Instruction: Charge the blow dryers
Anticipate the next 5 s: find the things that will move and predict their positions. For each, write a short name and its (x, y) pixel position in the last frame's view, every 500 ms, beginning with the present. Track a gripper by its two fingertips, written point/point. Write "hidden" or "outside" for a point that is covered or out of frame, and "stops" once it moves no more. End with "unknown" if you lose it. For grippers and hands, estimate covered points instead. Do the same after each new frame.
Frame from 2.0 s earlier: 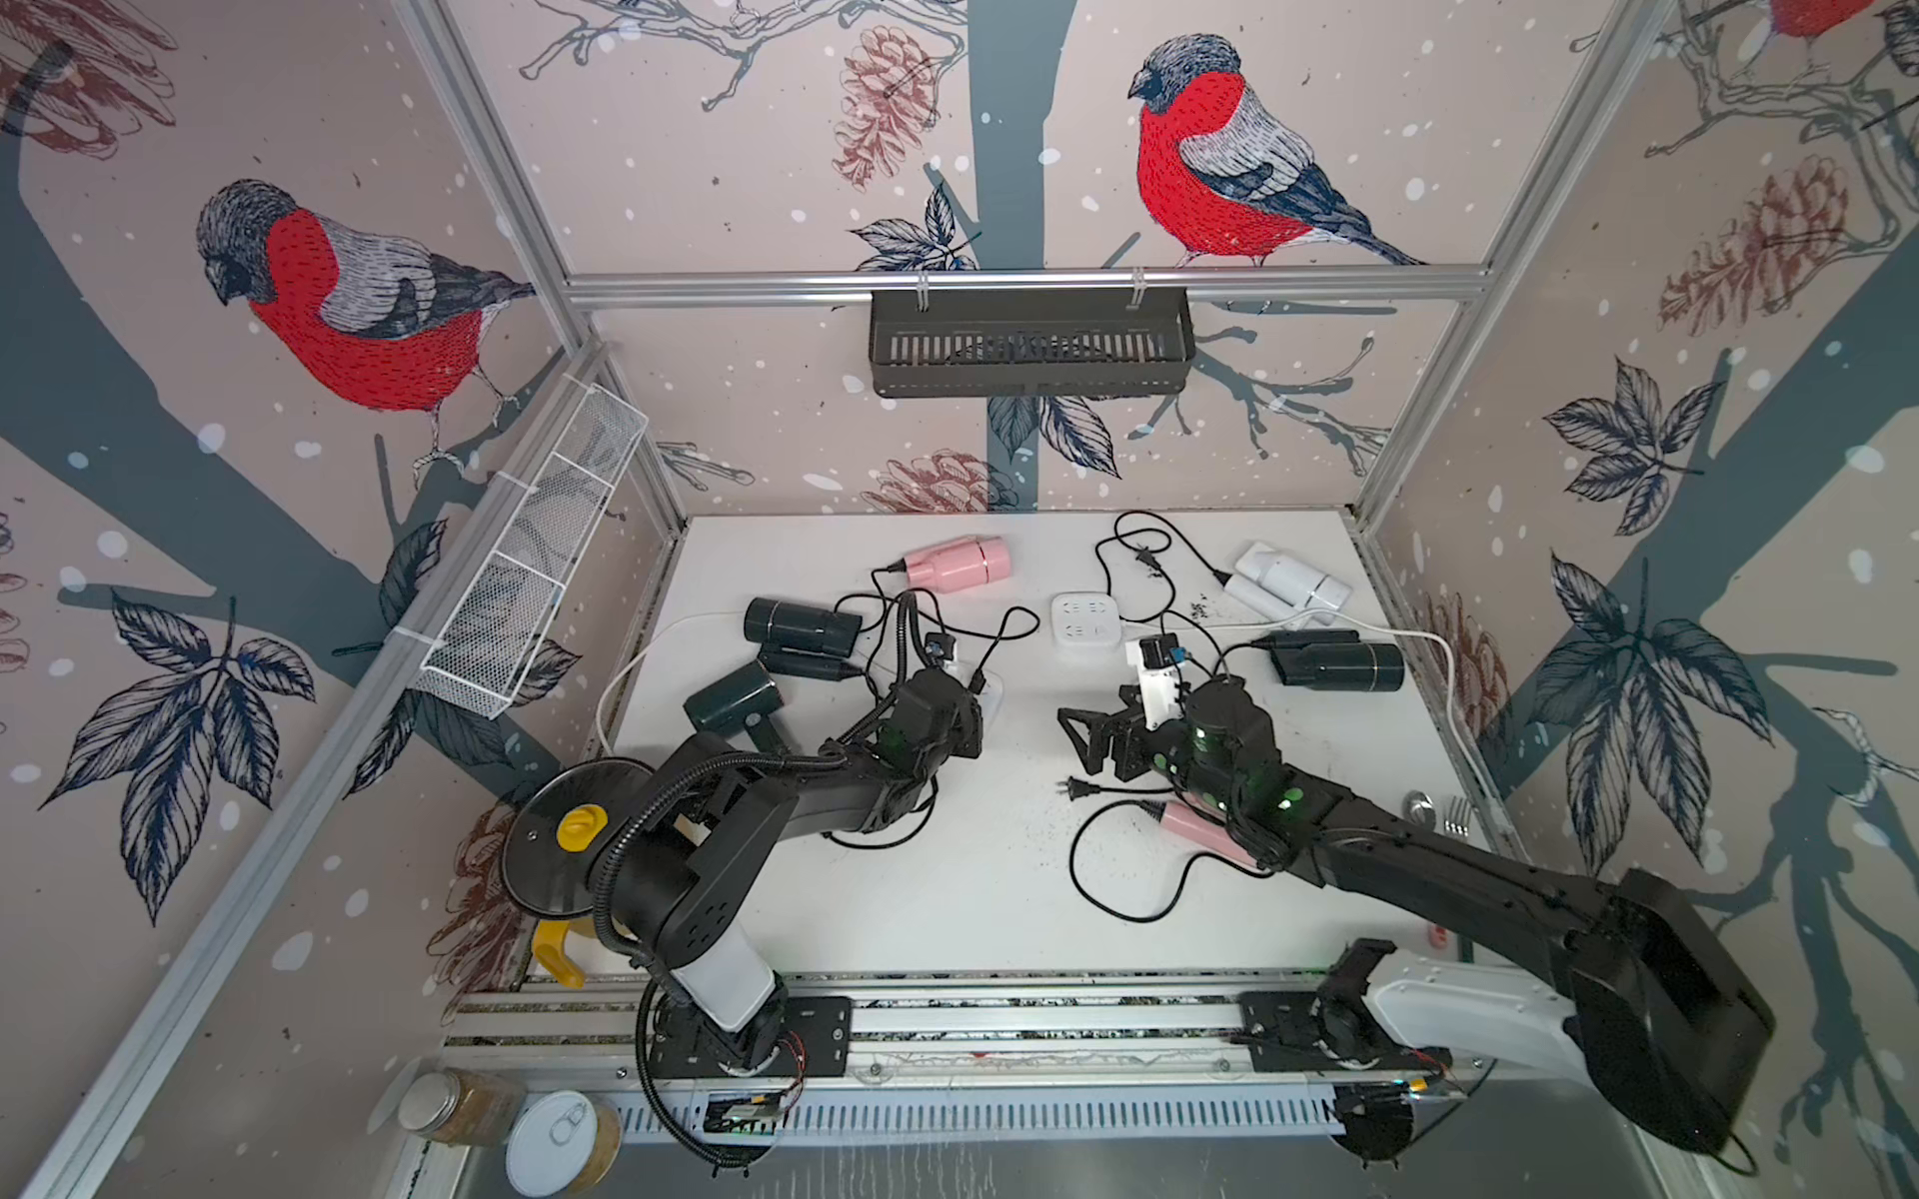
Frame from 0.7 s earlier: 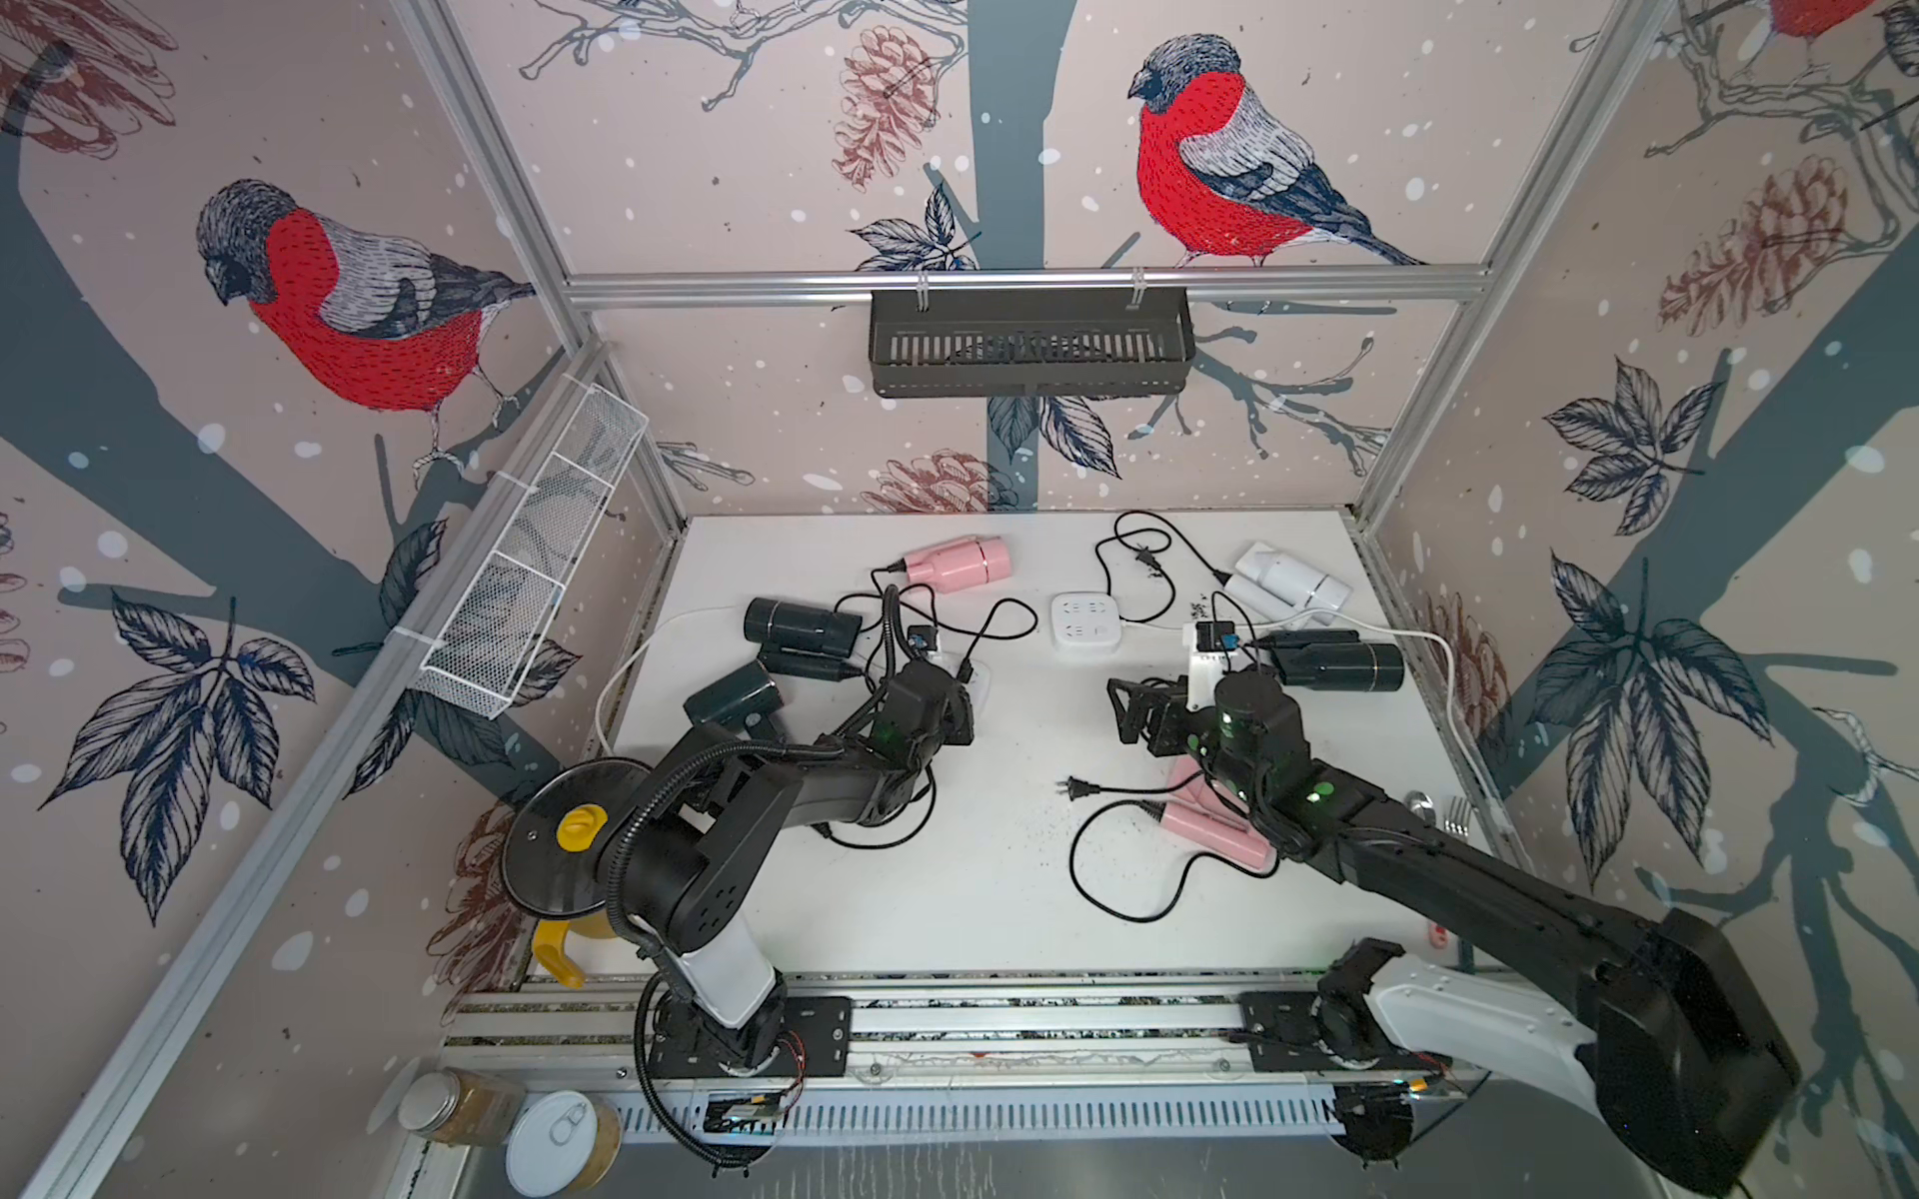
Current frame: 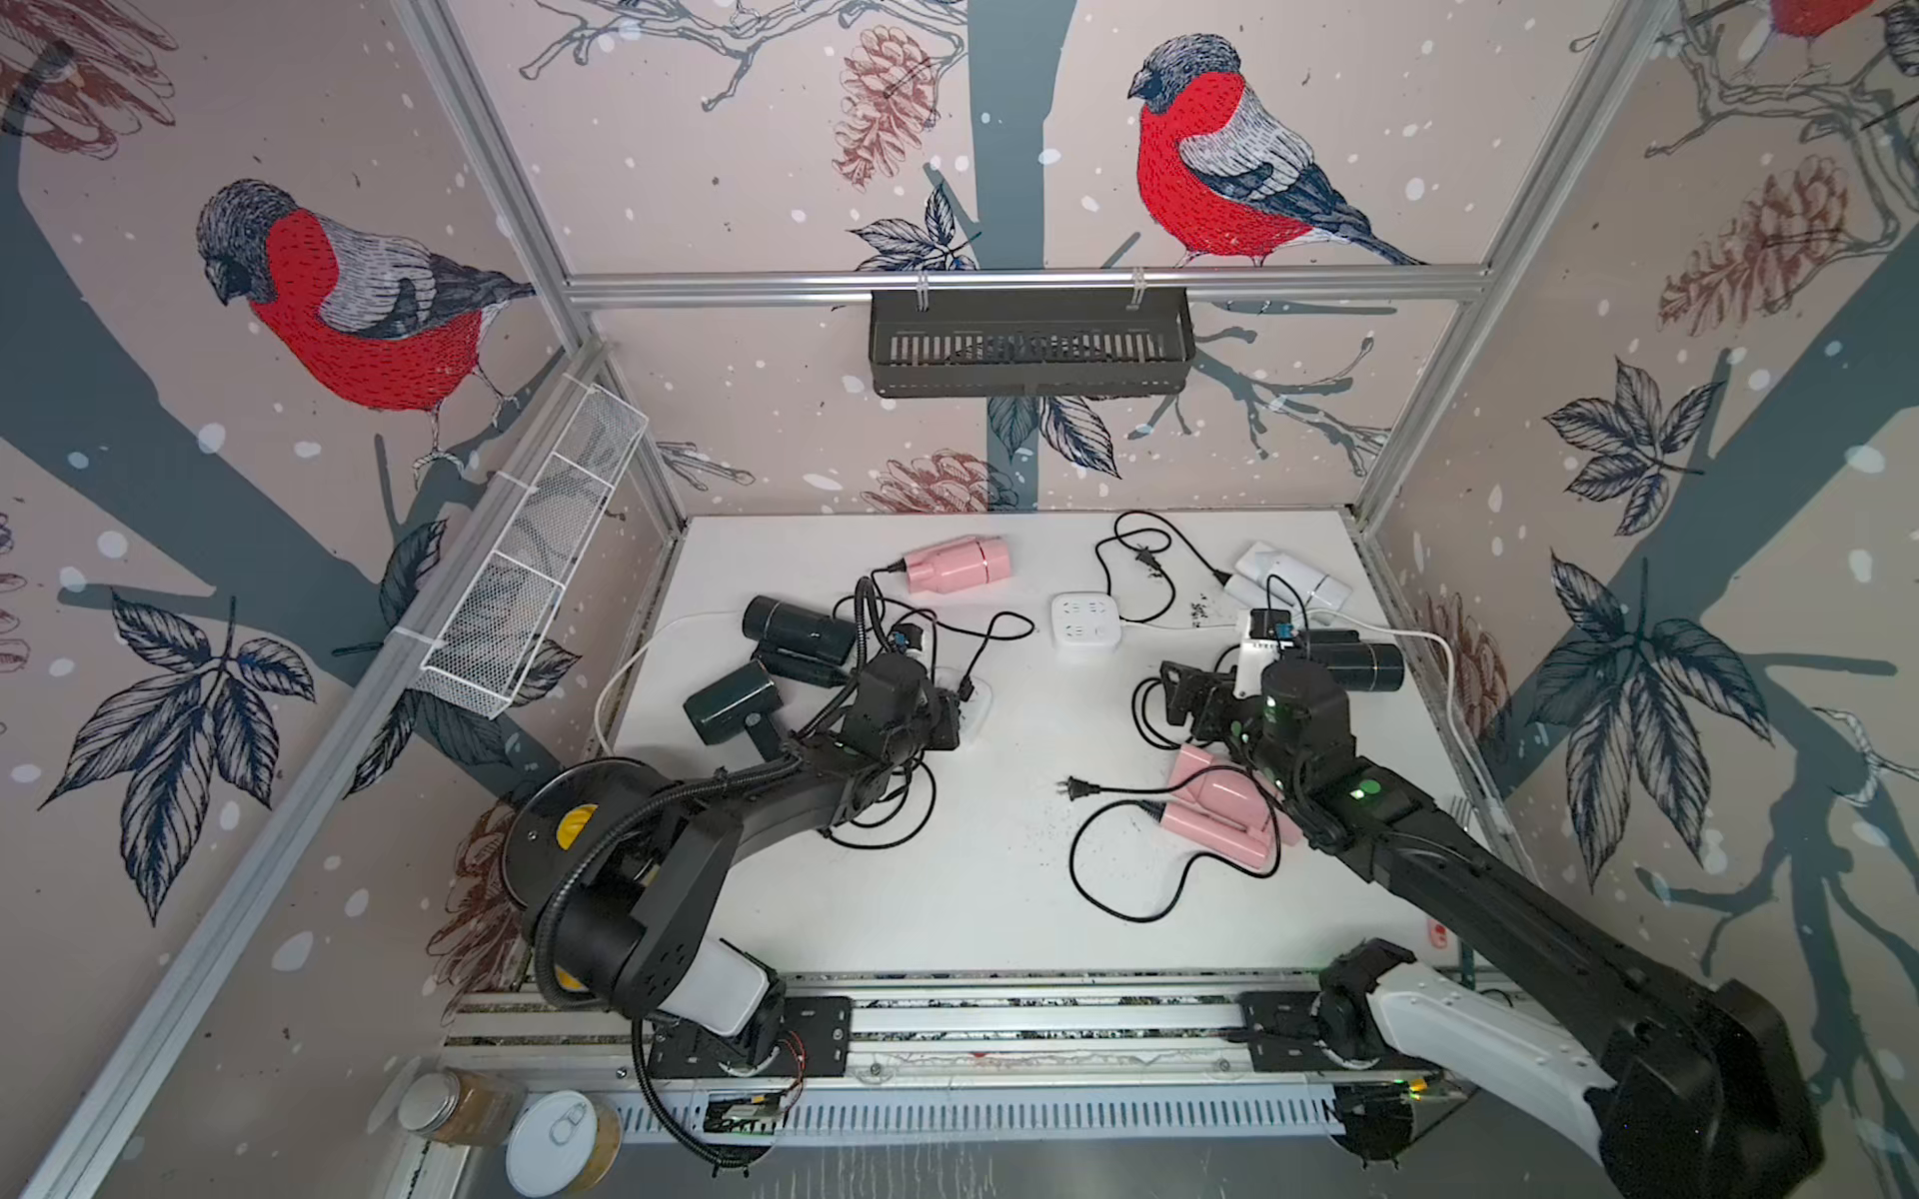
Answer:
white square power strip: (1085, 620) (1085, 620) (1085, 620) (1087, 622) (1093, 631) (1111, 659) stops
robot's left gripper: (942, 699)/(958, 698) (954, 700)/(1002, 702) (966, 712)/(1014, 708) (966, 722)/(1017, 720) (963, 724)/(1015, 723) (975, 720)/(1025, 720) (976, 711)/(1025, 712) (975, 710)/(1024, 713) (974, 716)/(1024, 717) (974, 719)/(1023, 719) (989, 703)/(1030, 700)
robot's right gripper: (1164, 666)/(1229, 671) (1174, 640)/(1225, 645) (1101, 593)/(1146, 596) (1046, 589)/(1092, 584) (1067, 622)/(1114, 612) (1084, 628)/(1131, 620) (1130, 582)/(1168, 584) (1151, 574)/(1177, 577) (1163, 582)/(1179, 584) (1172, 588)/(1175, 588) (1193, 557)/(1196, 557)

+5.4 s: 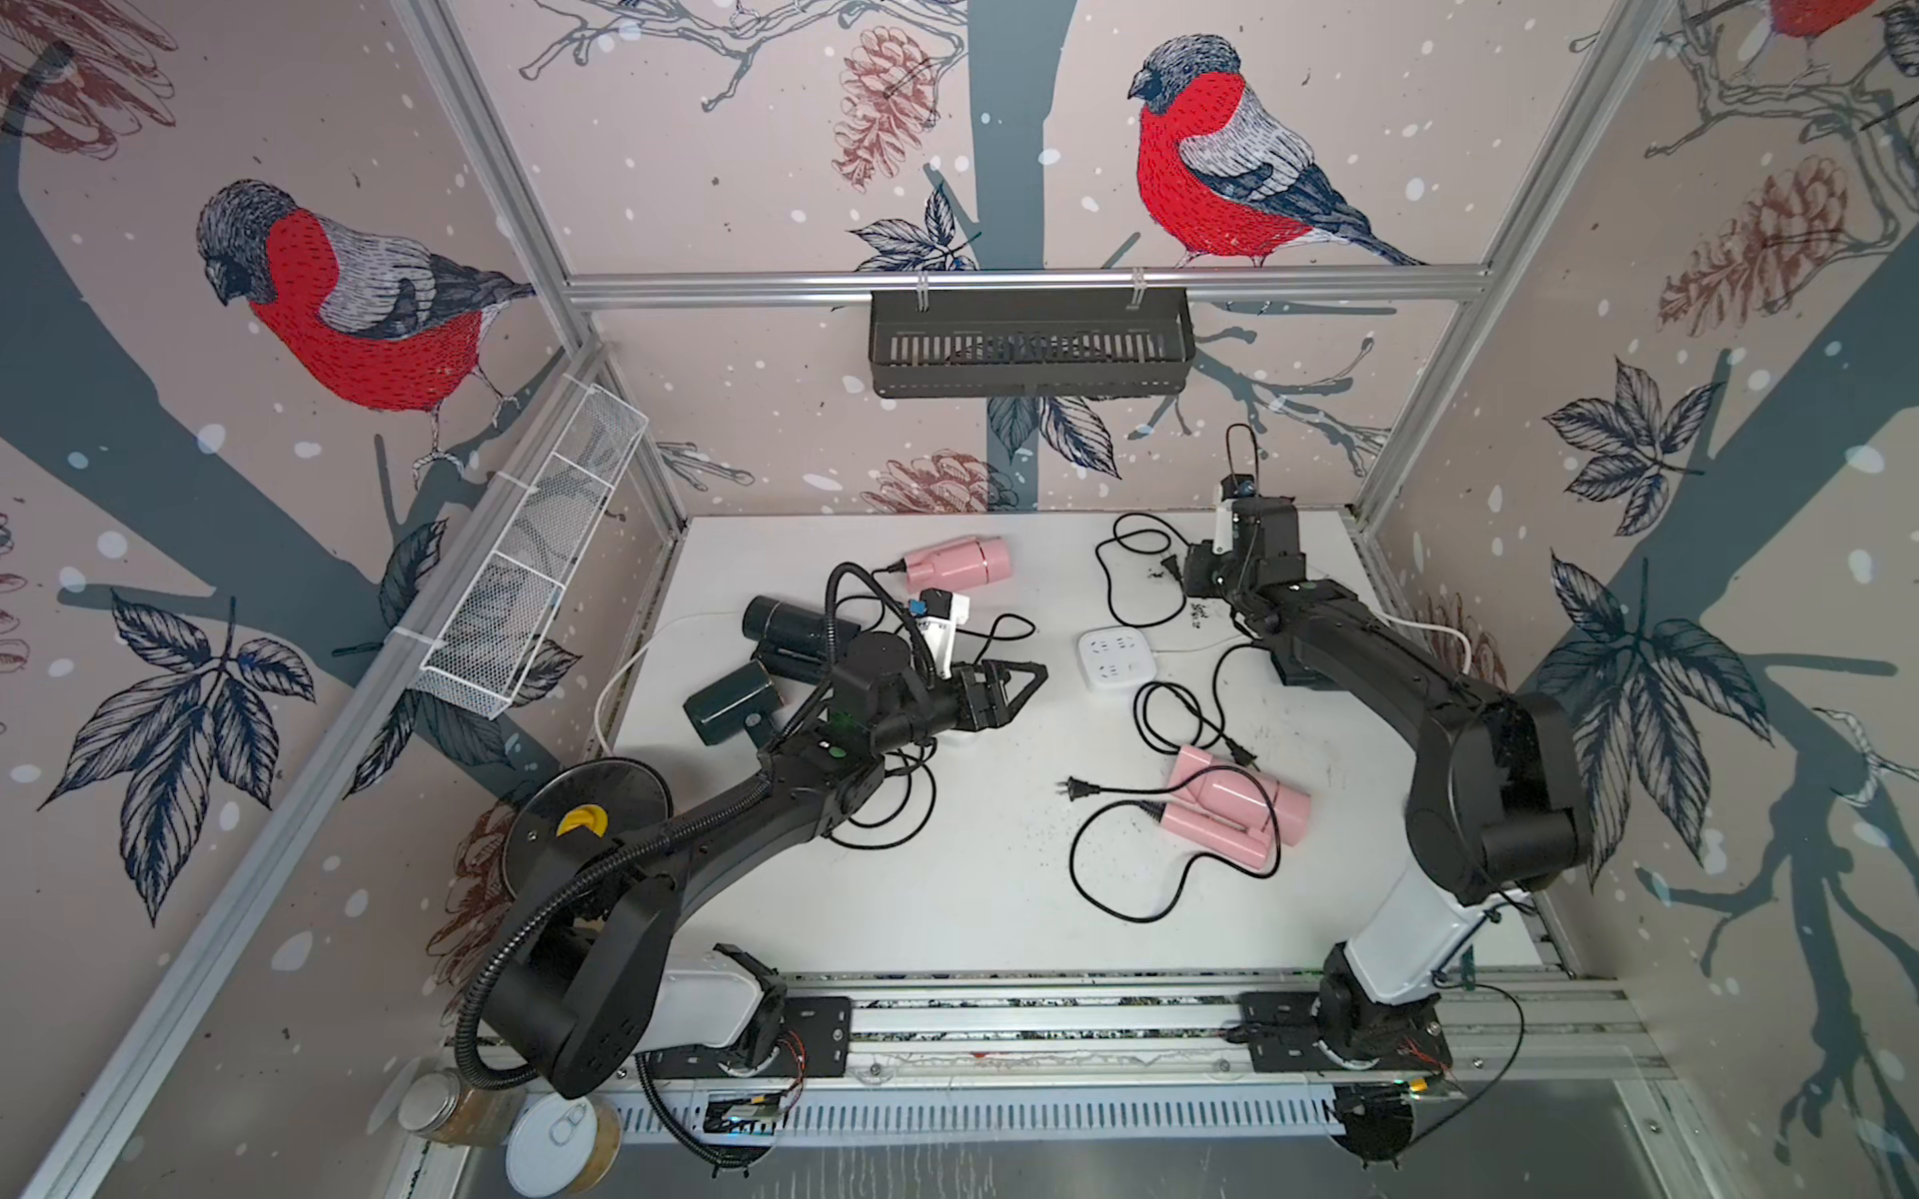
black plug of white dryer: (1172, 567) (1172, 567) (1171, 565) (1169, 564) (1175, 556) (1189, 552) (1177, 585) (1141, 638) (1109, 674) stops
robot's left gripper: (1010, 673)/(1044, 671) (991, 686)/(1034, 687) (979, 697)/(1023, 697) (972, 704)/(1017, 704) (971, 707)/(1015, 707) (983, 710)/(1020, 706) (1013, 688)/(1043, 686) (1051, 656)/(1068, 655) (1085, 671)/(1098, 668) (1100, 671)/(1107, 669) (1101, 669)/(1103, 669)
robot's right gripper: (1192, 554)/(1201, 554) (1179, 564)/(1201, 567) (1161, 562)/(1187, 566) (1157, 562)/(1180, 567) (1159, 567)/(1174, 570) (1187, 529)/(1205, 530) (1165, 561)/(1185, 557) (1131, 646)/(1145, 641) (1100, 678)/(1109, 670) stops

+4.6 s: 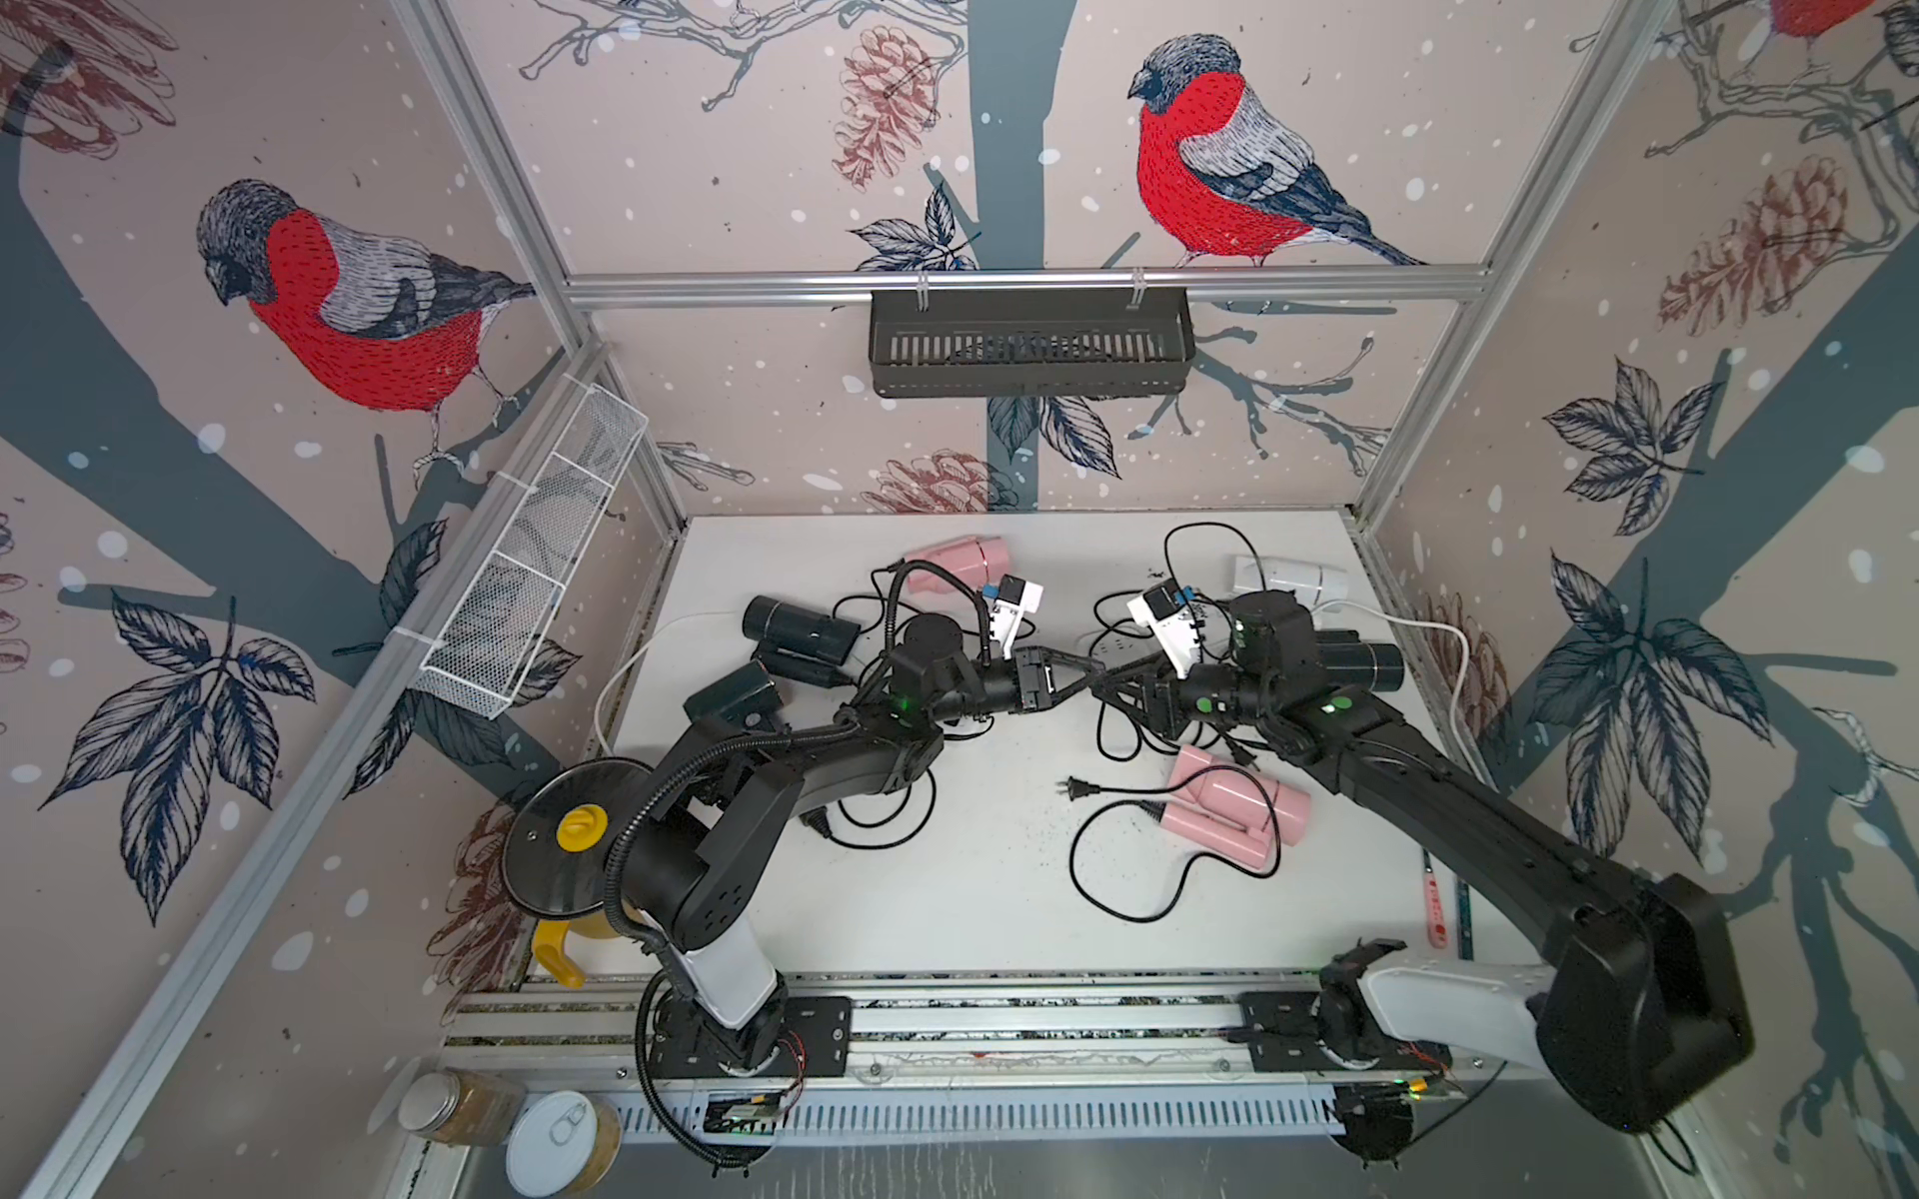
black plug of white dryer: (1097, 677) (1105, 674) (1111, 667) (1108, 655) (1106, 650) (1162, 589) (1167, 551) (1133, 542) (1112, 555) stops
robot's left gripper: (1100, 672)/(1105, 671) (1101, 668)/(1103, 668) (1104, 652)/(1105, 651) (1102, 643)/(1102, 643) (1101, 644)/(1102, 644) (1086, 636)/(1100, 636) (1050, 648)/(1088, 651) (1036, 651)/(1064, 652) (1071, 643)/(1093, 645) (1115, 641)/(1132, 645) (1149, 662)/(1159, 669)
robot's right gripper: (1093, 689)/(1103, 680) (1098, 693)/(1115, 676) (1129, 690)/(1135, 682) (1121, 672)/(1119, 670) (1114, 658)/(1112, 658) (1166, 594)/(1168, 593) (1205, 507)/(1213, 508) (1108, 495)/(1114, 493) (1115, 555)/(1118, 555) stops

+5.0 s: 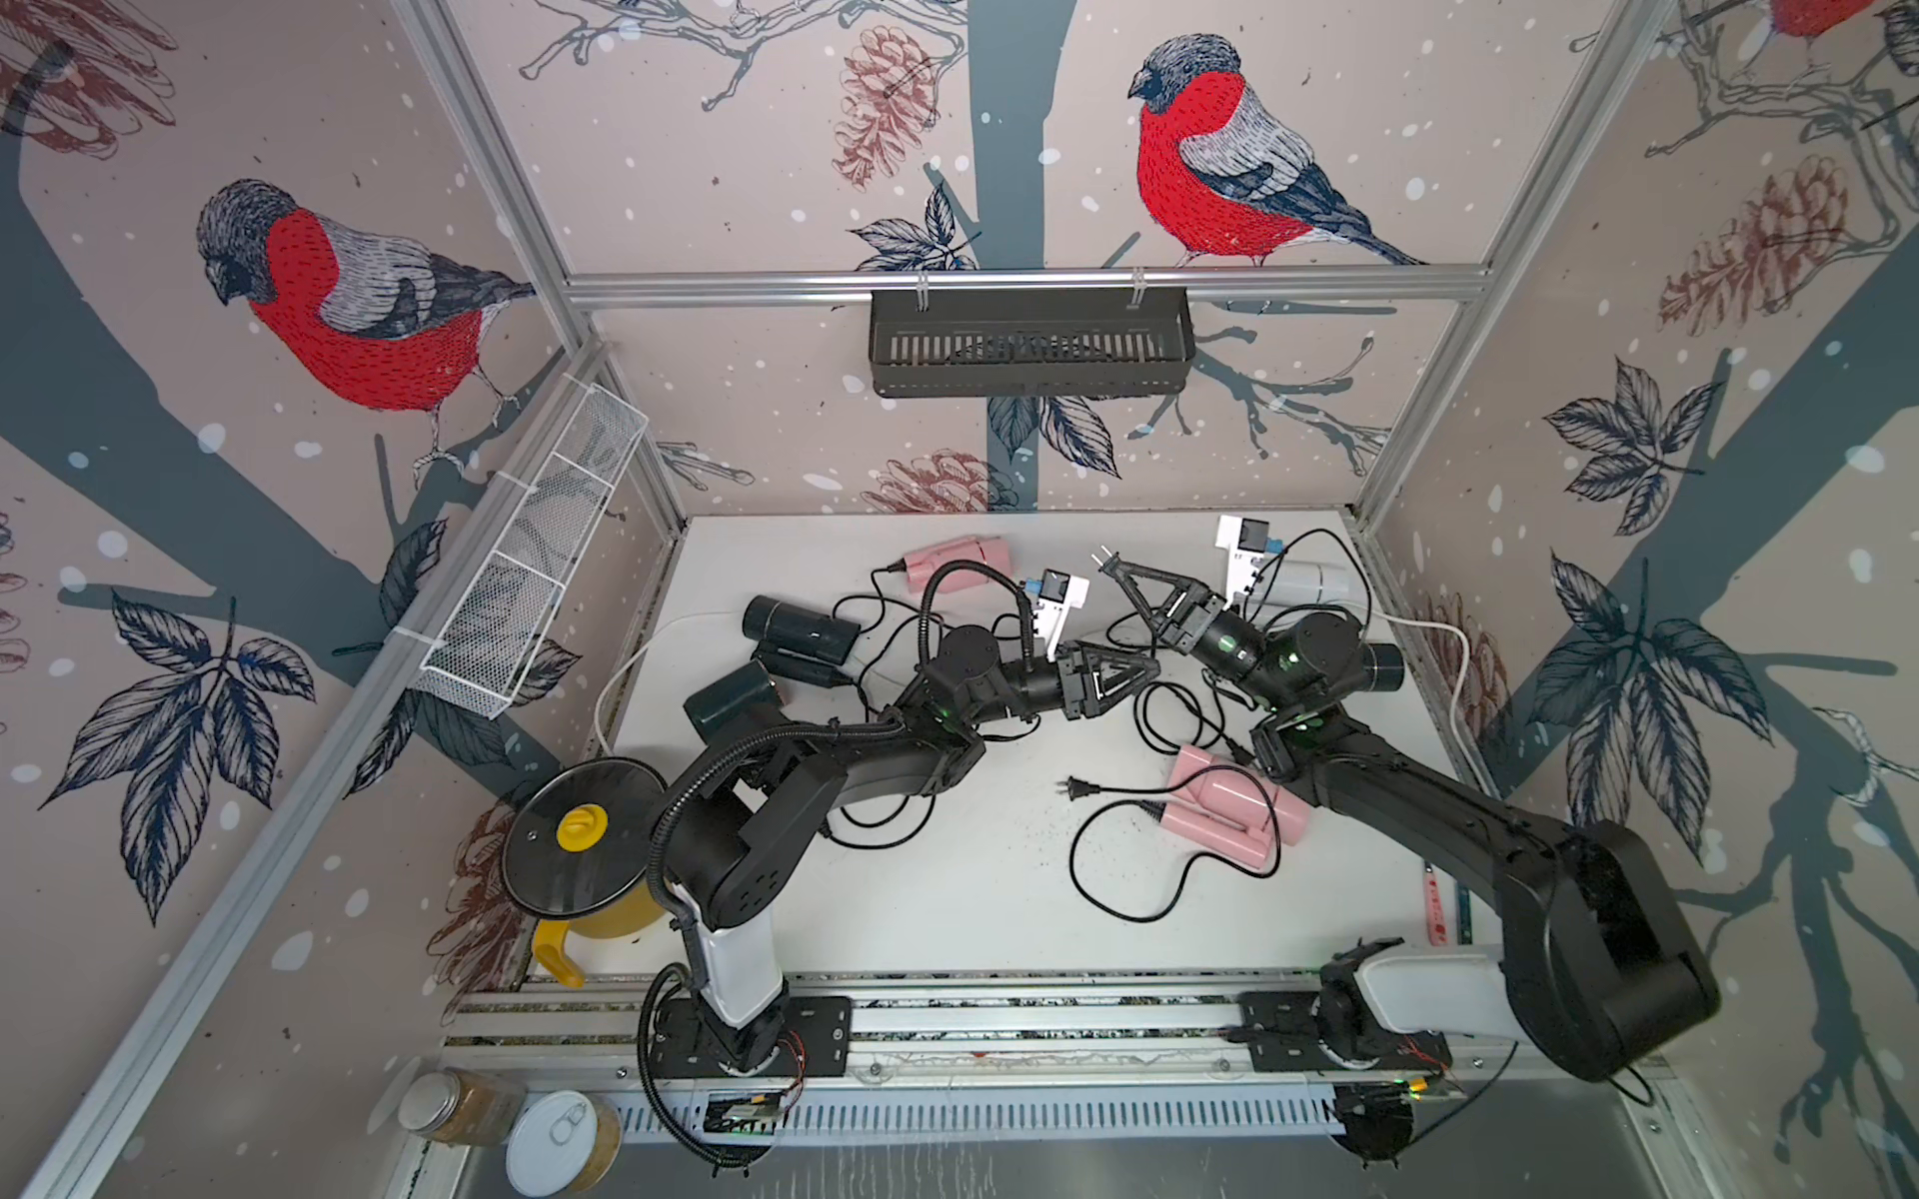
black plug of white dryer: (1109, 564) (1117, 565) (1127, 565) (1113, 628) (1094, 700) (1086, 714) (1078, 728) (1083, 724) (1083, 710) (1083, 698) (1091, 690)
robot's left gripper: (1148, 660)/(1159, 667) (1157, 662)/(1164, 669) (1162, 666)/(1162, 667) (1130, 680)/(1132, 682) (1103, 720)/(1104, 722) (1101, 724)/(1103, 725) (1106, 717)/(1108, 718) (1112, 705)/(1114, 706) (1104, 683)/(1105, 683) (1107, 668)/(1108, 668) (1101, 667)/(1106, 669)
robot's right gripper: (1117, 567)/(1117, 567) (1122, 568)/(1122, 569) (1148, 569)/(1147, 571) (1196, 607)/(1210, 612) (1165, 683)/(1176, 691) (1124, 686)/(1141, 685) (1099, 682)/(1125, 674) (1077, 669)/(1109, 655) (1071, 663)/(1101, 648) (1074, 636)/(1099, 625) (1085, 621)/(1095, 618)

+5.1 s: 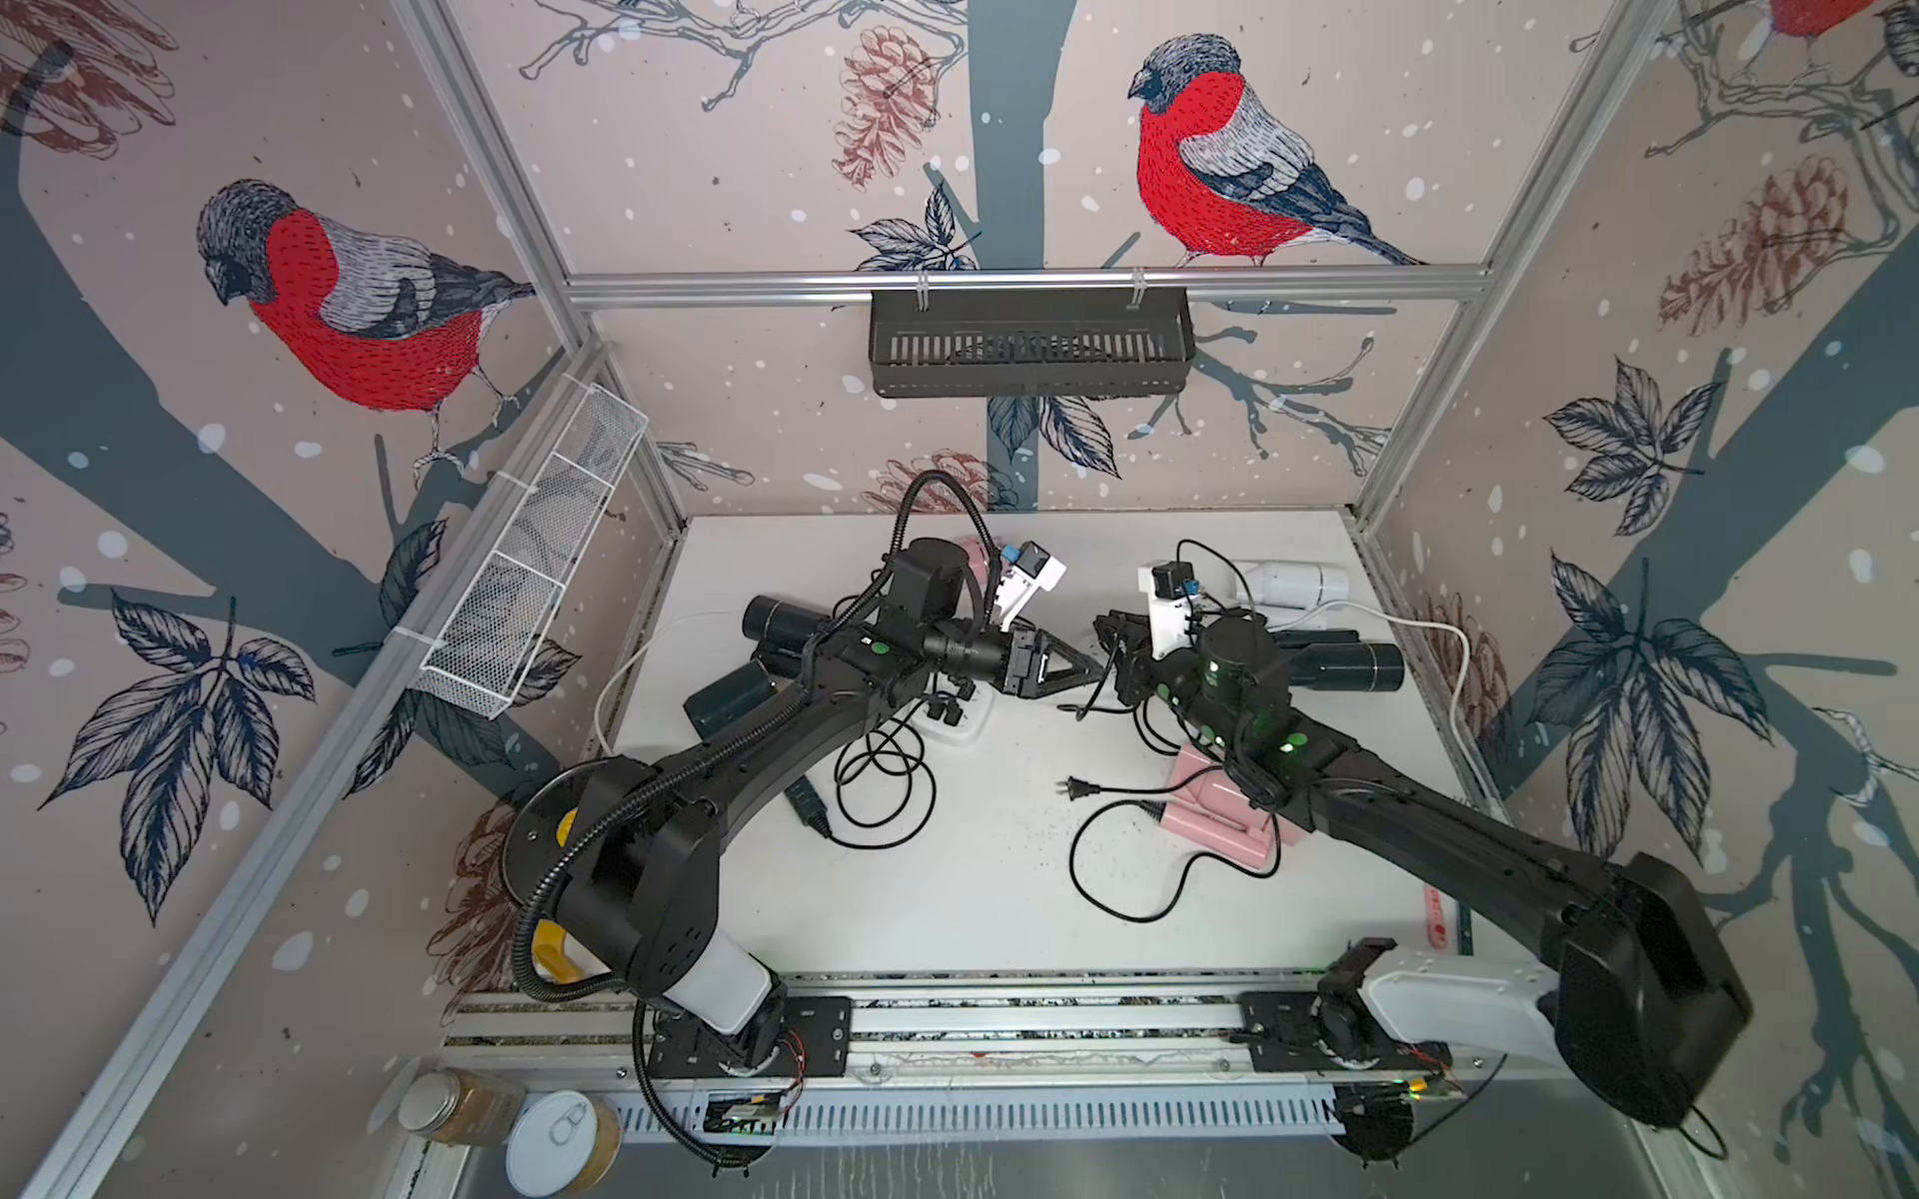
black plug of white dryer: (1094, 686) (1133, 629) (1146, 612) (1139, 585) (1112, 595) (1105, 610) (1104, 624) (1103, 632) (1103, 639) (1109, 650) (1112, 652)
robot's left gripper: (1088, 668)/(1102, 673) (1068, 694)/(1113, 724) (1038, 650)/(1090, 659) (1049, 581)/(1101, 584) (1007, 519)/(1059, 517) (983, 553)/(1038, 550) (988, 627)/(1039, 632) (985, 700)/(1030, 707) (998, 704)/(1042, 712) stops
robot's right gripper: (1098, 619)/(1107, 616) (1131, 611)/(1141, 608) (1141, 601)/(1150, 599) (1137, 574)/(1145, 573) (1104, 585)/(1112, 585) (1097, 618)/(1105, 617) (1098, 623)/(1106, 622) stops

